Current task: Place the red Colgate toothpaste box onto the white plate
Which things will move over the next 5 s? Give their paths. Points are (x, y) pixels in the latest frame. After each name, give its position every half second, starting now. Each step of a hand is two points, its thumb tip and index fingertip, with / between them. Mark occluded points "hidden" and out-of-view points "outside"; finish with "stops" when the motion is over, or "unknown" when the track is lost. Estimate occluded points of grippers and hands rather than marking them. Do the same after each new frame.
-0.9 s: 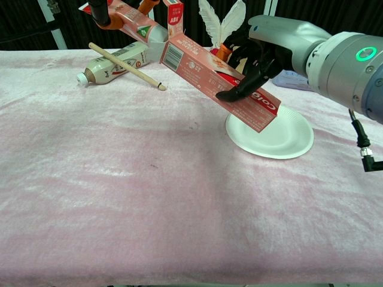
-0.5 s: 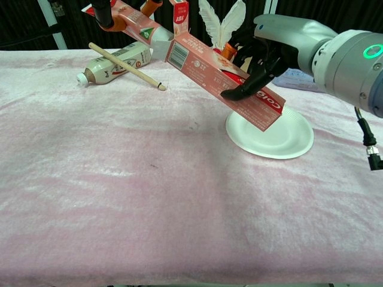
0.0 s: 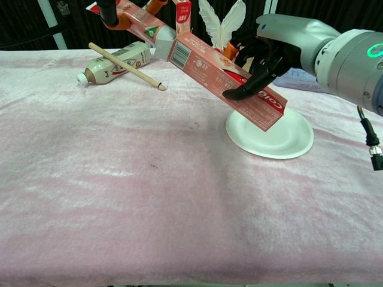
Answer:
red Colgate toothpaste box: (227, 81) (229, 79) (228, 74) (226, 53) (233, 38) (250, 41) (279, 78) (302, 111) (292, 122) (285, 129) (285, 129)
pink toothpaste tube: (137, 20) (142, 20) (165, 17) hidden hidden hidden hidden hidden hidden hidden hidden
left robot hand: (126, 23)/(148, 11) (131, 23)/(154, 11) (147, 13)/(170, 5) outside outside outside (84, 31)/(89, 8) (16, 83)/(3, 39) outside outside outside
right robot hand: (225, 94)/(226, 57) (226, 92)/(227, 56) (226, 87)/(227, 50) (223, 70)/(230, 33) (226, 54)/(237, 21) (244, 54)/(256, 22) (274, 90)/(281, 57) (301, 120)/(301, 86) (311, 124)/(303, 76) (317, 127)/(304, 71) outside

